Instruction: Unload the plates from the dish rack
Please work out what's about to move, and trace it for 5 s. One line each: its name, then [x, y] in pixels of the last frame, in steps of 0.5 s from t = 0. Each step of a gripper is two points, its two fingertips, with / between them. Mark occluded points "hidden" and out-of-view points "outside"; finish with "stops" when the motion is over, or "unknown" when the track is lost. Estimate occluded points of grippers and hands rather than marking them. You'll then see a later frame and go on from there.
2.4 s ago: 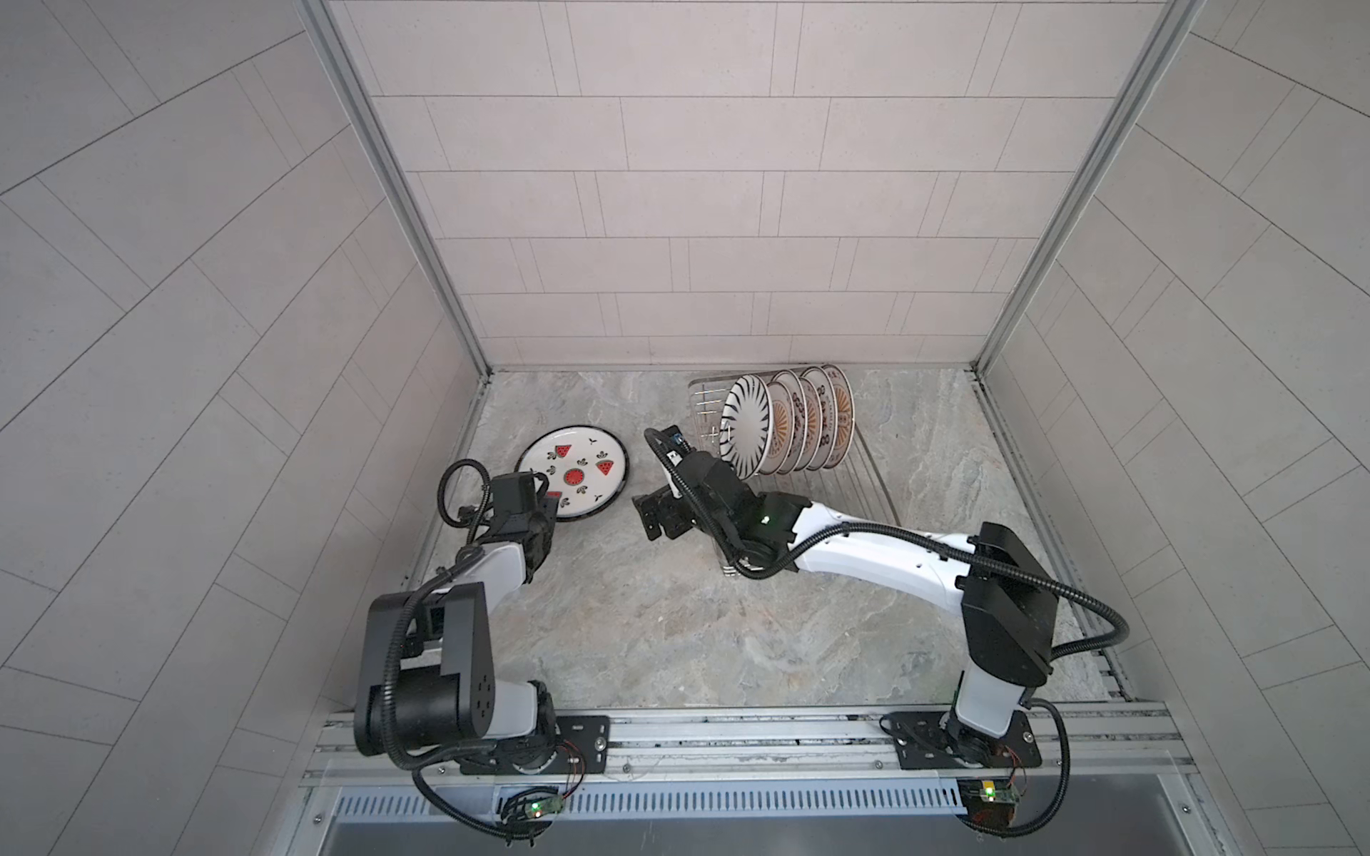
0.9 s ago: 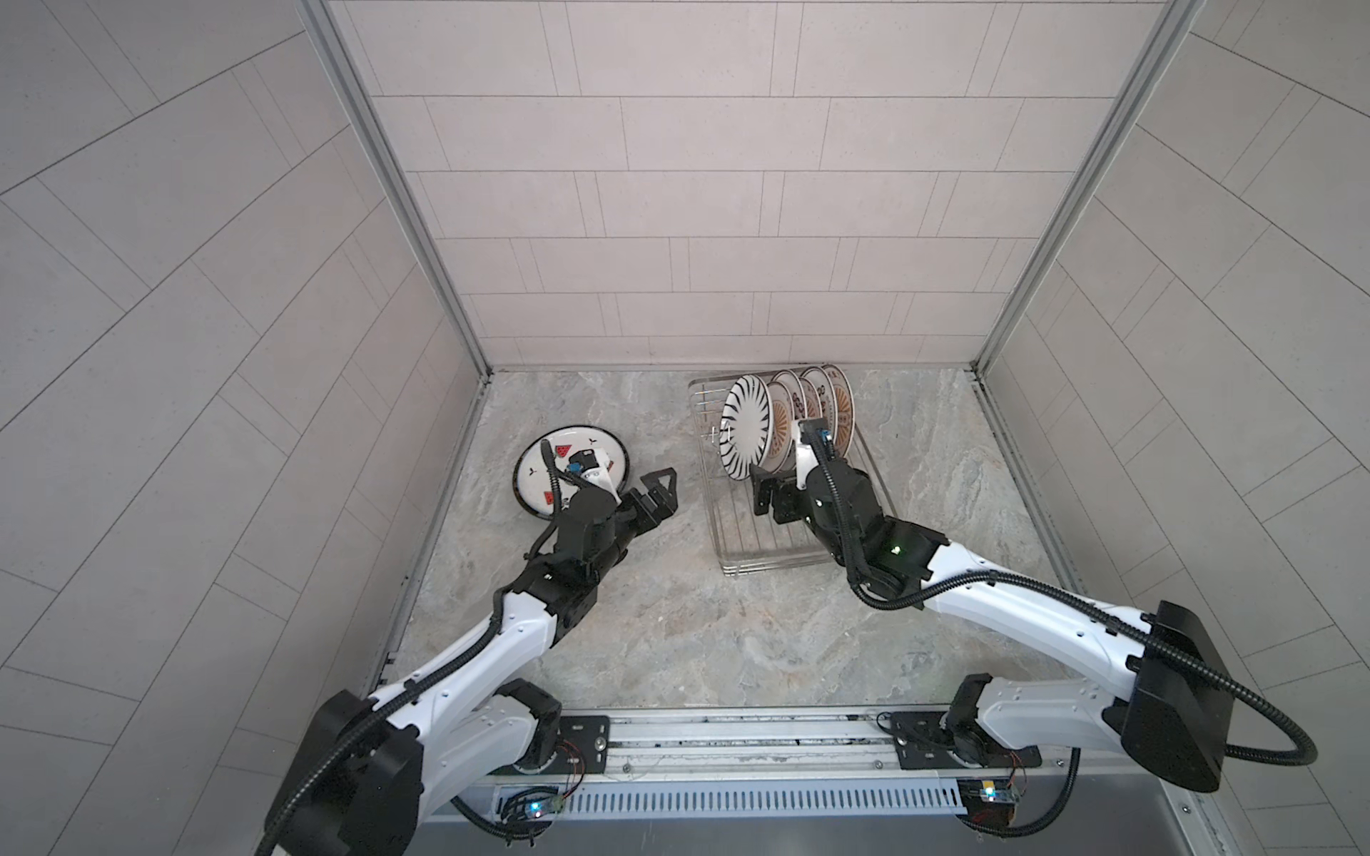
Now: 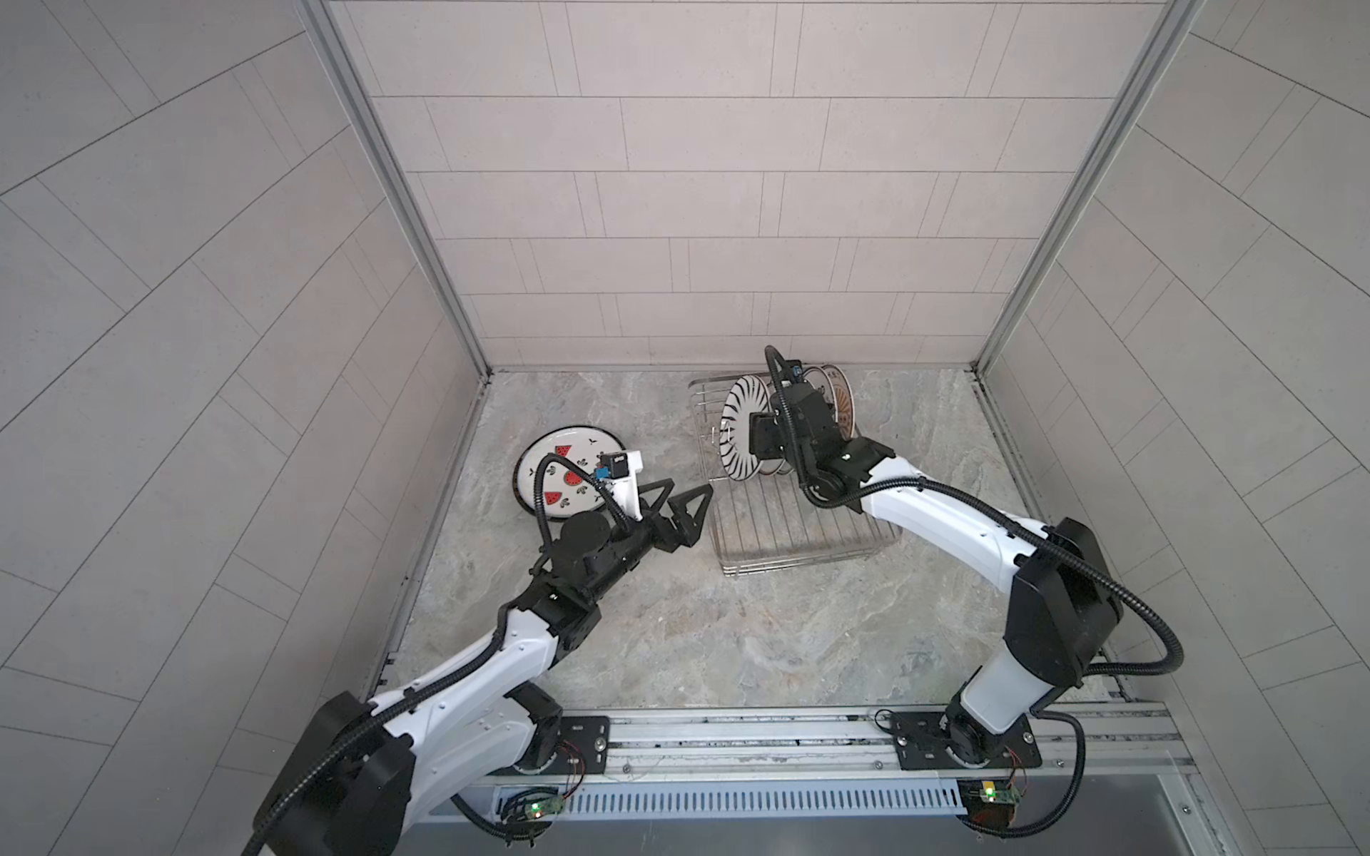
white plate with dark radial stripes: [745, 426] [745, 426] [745, 426] [744, 426] [747, 429] [754, 434] [763, 442] [774, 457] [767, 465] [755, 471] [740, 481]
left gripper: [670, 481]/[711, 486] [671, 480]/[712, 487] [668, 481]/[710, 487] [666, 484]/[709, 488] [665, 484]/[707, 489] [664, 485]/[706, 491] [664, 486]/[704, 493] [664, 487]/[703, 495] [670, 492]/[708, 499] [683, 500]/[713, 505] [695, 506]/[716, 511]
right gripper: [749, 417]/[753, 452] [748, 412]/[753, 443] [740, 416]/[751, 437] [738, 422]/[750, 430] [743, 427]/[751, 431] [750, 434]/[758, 437] [763, 441]/[771, 445] [796, 450]/[798, 460] [799, 447]/[801, 458] [789, 454]/[791, 463] [776, 463]/[779, 472]

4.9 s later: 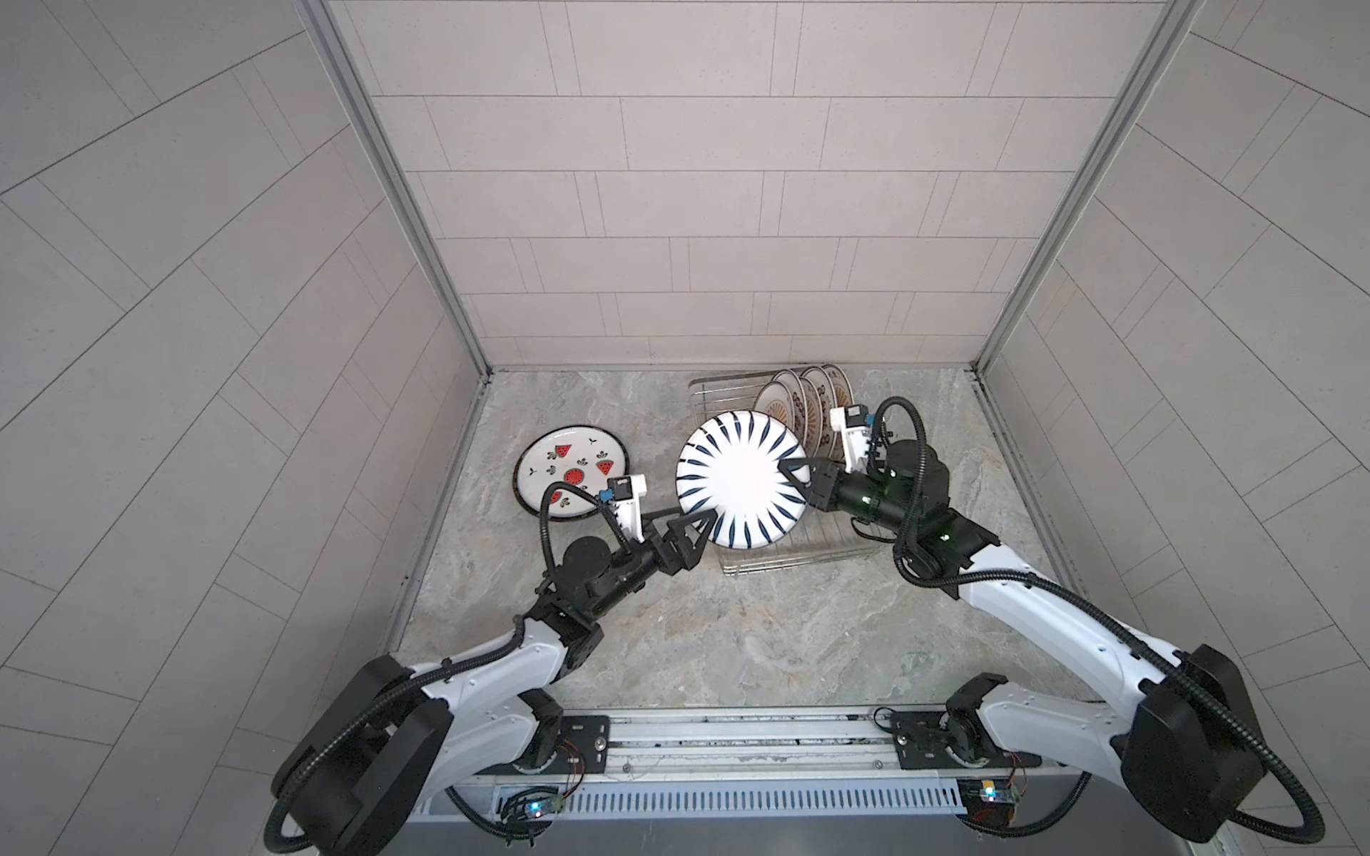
white plate with dark radial stripes: [743, 479] [728, 487] [719, 492] [720, 495] [721, 500] [718, 503] [708, 500] [683, 490] [633, 480] [602, 470] [581, 469]
left gripper: [693, 507]/[717, 511] [703, 501]/[711, 510] [703, 501]/[703, 507] [701, 503]/[700, 509] [702, 507]/[699, 513] [699, 511]/[697, 516] [689, 508]/[687, 514] [664, 501]/[664, 509] [620, 493]/[621, 501] [591, 483]/[593, 491] [571, 482]/[573, 490]
right gripper: [779, 462]/[781, 471] [765, 468]/[769, 475] [757, 471]/[761, 477] [750, 478]/[754, 484] [740, 489]/[746, 496] [735, 496]/[747, 507] [745, 496]/[766, 518] [770, 501]/[790, 544] [703, 516]/[728, 564] [657, 517]/[681, 564] [629, 516]/[650, 558]

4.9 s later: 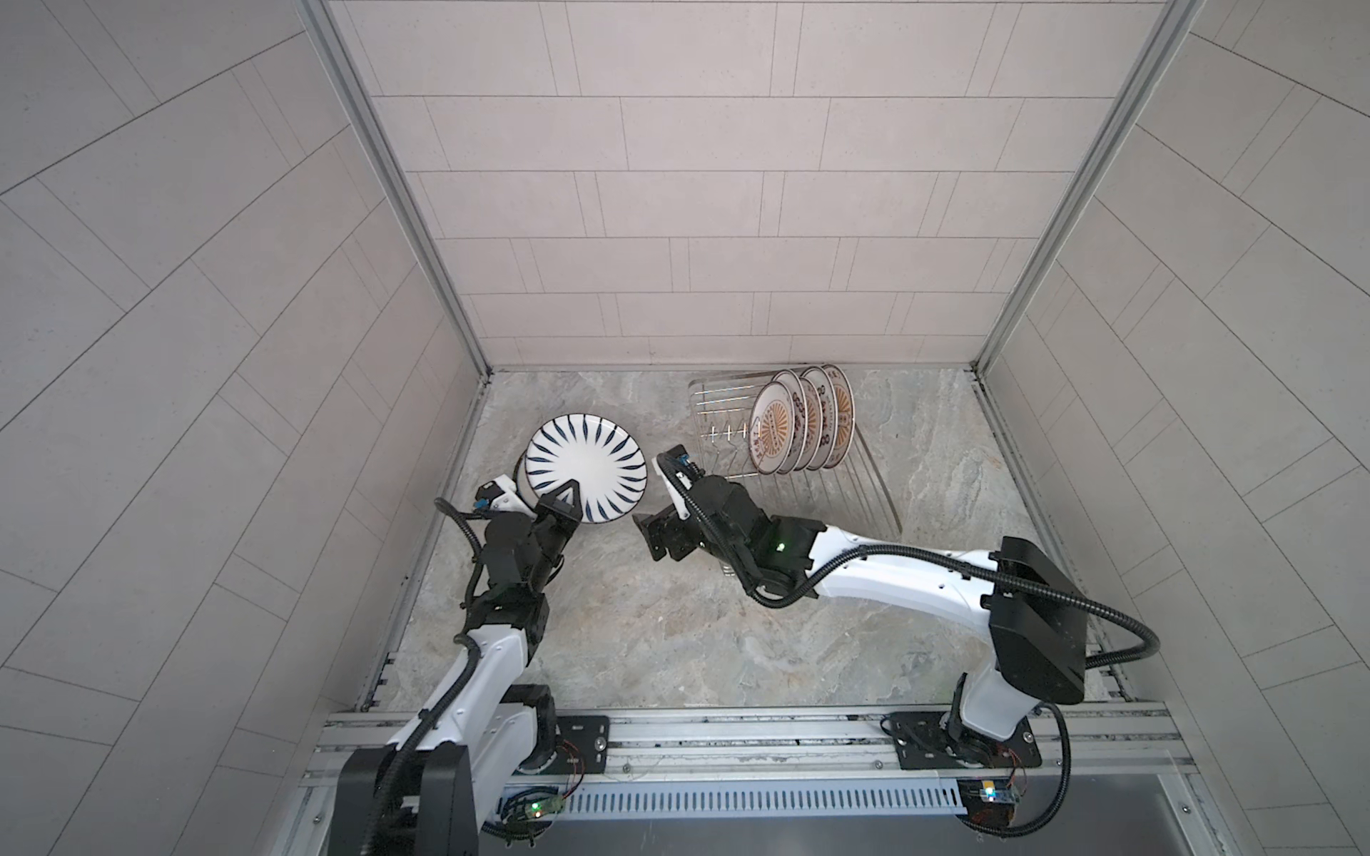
left gripper: [574, 481]/[576, 490] [559, 484]/[561, 492] [554, 488]/[556, 496] [551, 483]/[553, 491] [547, 476]/[554, 496] [542, 479]/[554, 503] [539, 490]/[552, 511] [533, 488]/[550, 509] [564, 494]/[588, 507] [596, 500]/[625, 505] [626, 504]/[661, 503]
right gripper: [634, 516]/[655, 559] [612, 516]/[631, 554] [616, 514]/[634, 552] [618, 515]/[635, 554] [623, 516]/[639, 555] [625, 520]/[642, 559] [625, 520]/[642, 559] [629, 522]/[647, 559] [680, 517]/[693, 561] [730, 511]/[740, 563] [772, 501]/[778, 557]

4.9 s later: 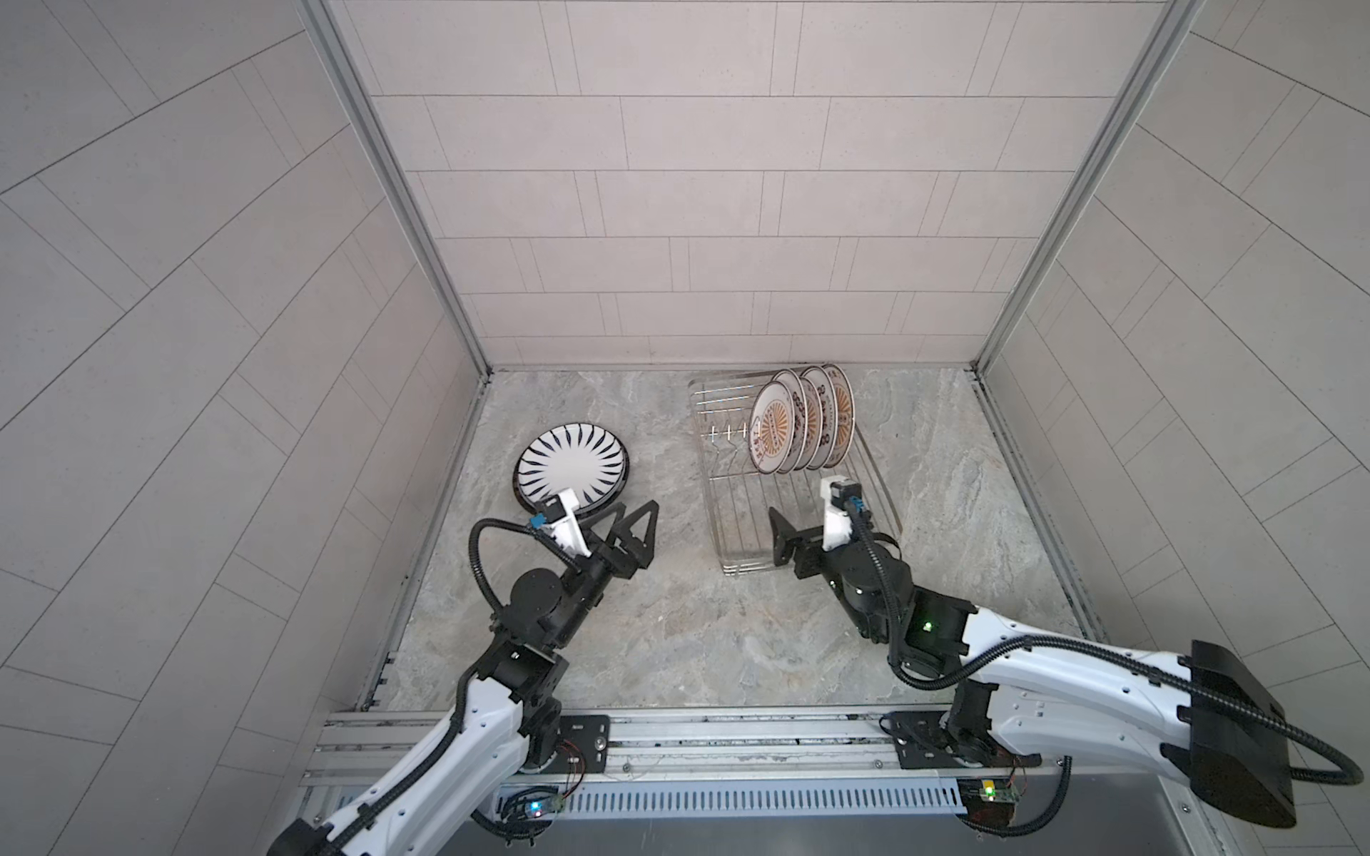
left gripper: [621, 505]/[655, 503] [648, 500]/[686, 505] [676, 496]/[718, 507] [699, 493]/[744, 510] [704, 495]/[749, 516] stops
right gripper: [771, 507]/[777, 565] [778, 477]/[784, 528] [786, 448]/[791, 490] [792, 423]/[796, 459] [791, 420]/[795, 455] [790, 417]/[794, 451] [788, 415]/[792, 450] [787, 414]/[791, 448] [783, 410]/[787, 443] [777, 409]/[784, 439] [773, 415]/[782, 434]

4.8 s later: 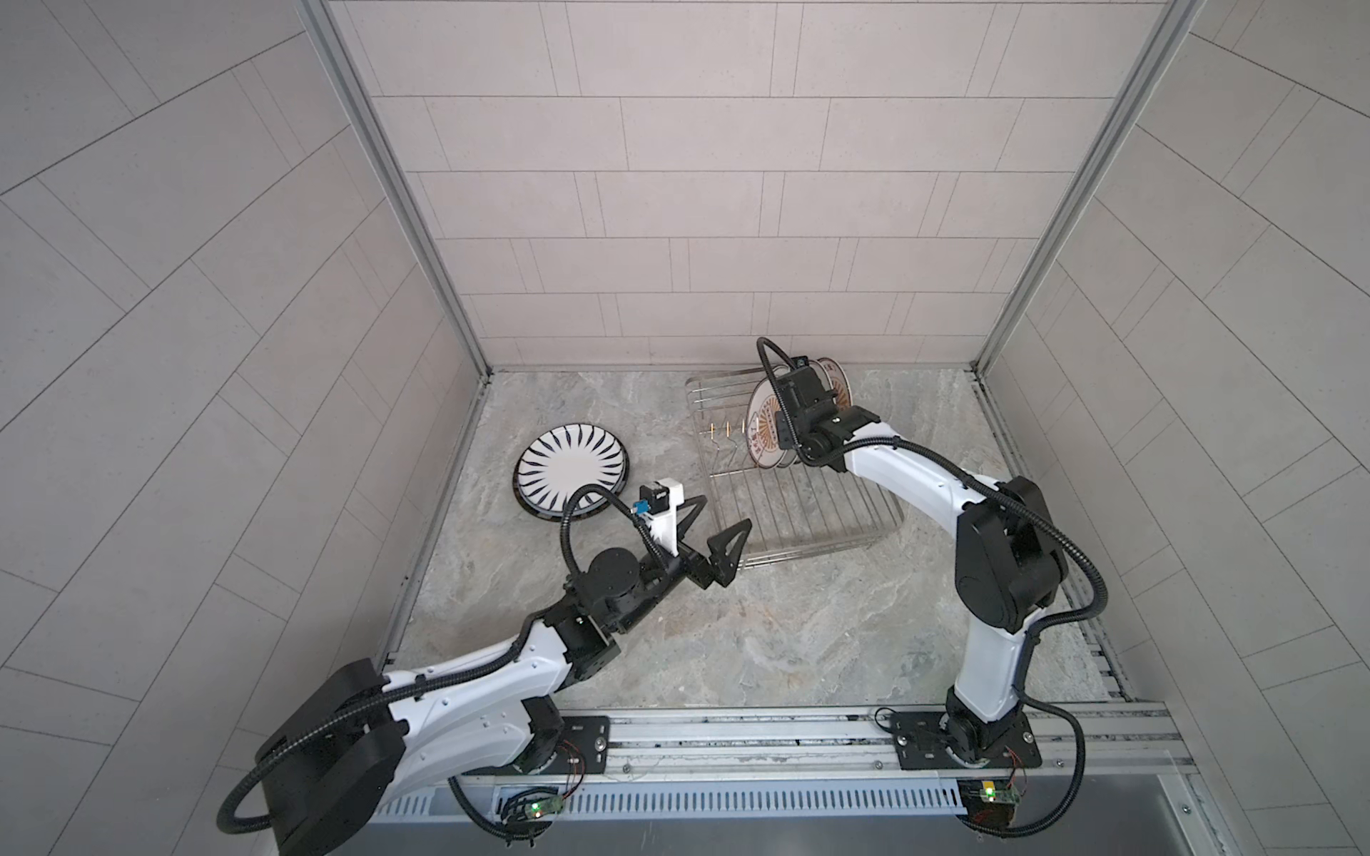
white plate with red characters: [779, 417] [777, 415] [788, 404] [820, 407] [824, 430] [795, 452] [767, 473] [747, 486] [741, 488] [726, 486] [683, 474]
left gripper: [704, 499]/[751, 520] [704, 496]/[749, 518] [698, 496]/[745, 518] [698, 496]/[745, 518] [687, 501]/[734, 522] [695, 505]/[723, 521] [702, 509]/[711, 519] [705, 511]/[703, 517] [700, 511]/[698, 517] [685, 510]/[683, 517] [645, 504]/[644, 511]
right gripper: [775, 415]/[784, 443] [771, 415]/[779, 422] [784, 407]/[792, 413] [820, 426]/[826, 432] [856, 443]/[858, 454] [830, 461]/[833, 471] [804, 479]/[807, 488] [784, 490]/[789, 498] [771, 494]/[784, 499] [757, 504]/[785, 499] [755, 508]/[791, 490]

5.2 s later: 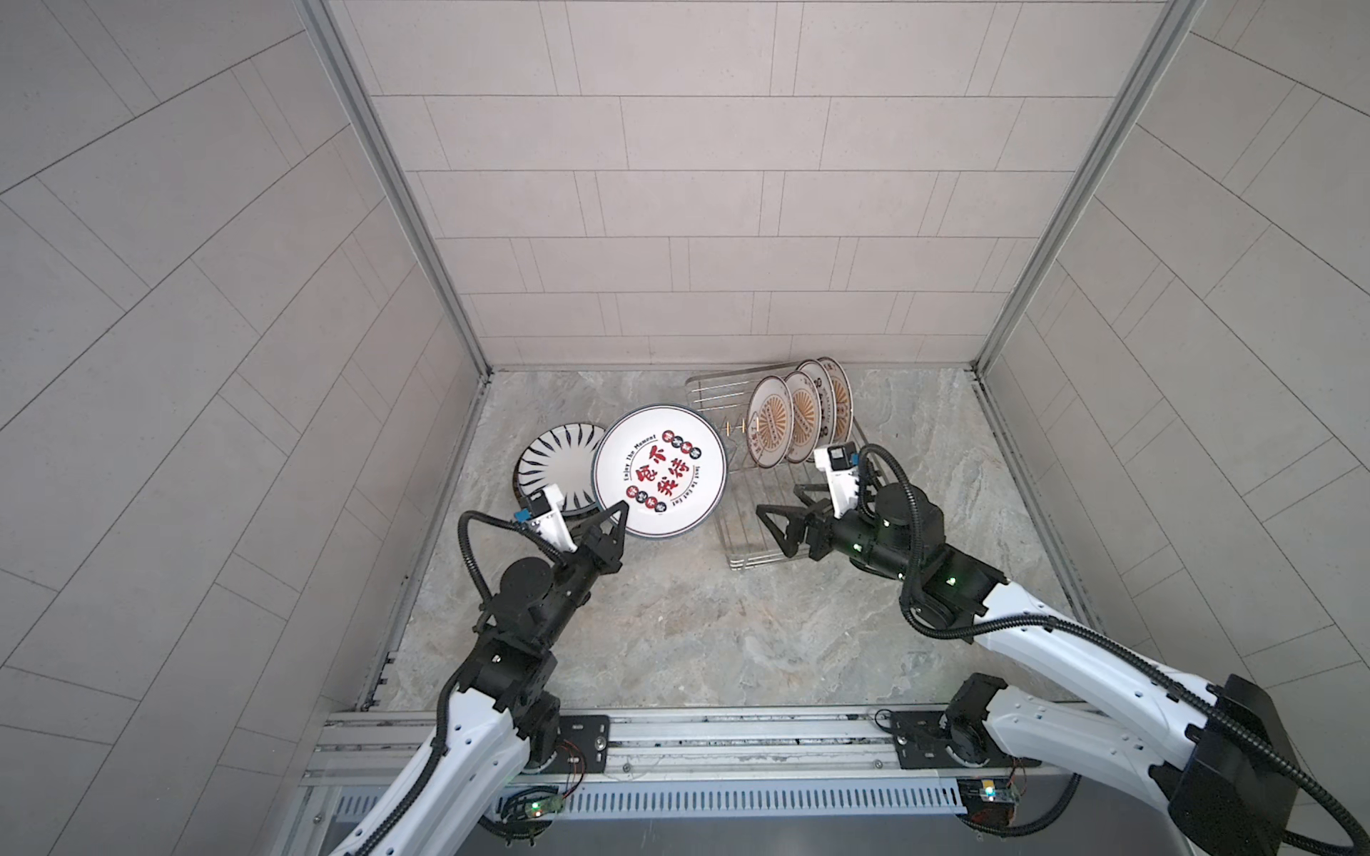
white plate with red characters: [659, 471] [636, 494] [634, 522] [644, 544] stops
left gripper: [625, 503]/[625, 511] [606, 529]/[606, 537] [608, 556]/[608, 565] [621, 576]/[621, 582] [621, 576]/[621, 586] [627, 569]/[625, 588] [619, 556]/[622, 579] [602, 534]/[619, 545] [618, 516]/[644, 512] [660, 505]/[692, 504] [684, 506]/[718, 508]
right gripper: [756, 507]/[794, 488] [730, 526]/[768, 496] [698, 548]/[734, 514] [677, 554]/[713, 535] [677, 546]/[704, 582] [678, 544]/[704, 582] [689, 541]/[714, 582] [733, 512]/[751, 557] [782, 457]/[791, 500] [802, 413]/[806, 450] [806, 398]/[809, 431]

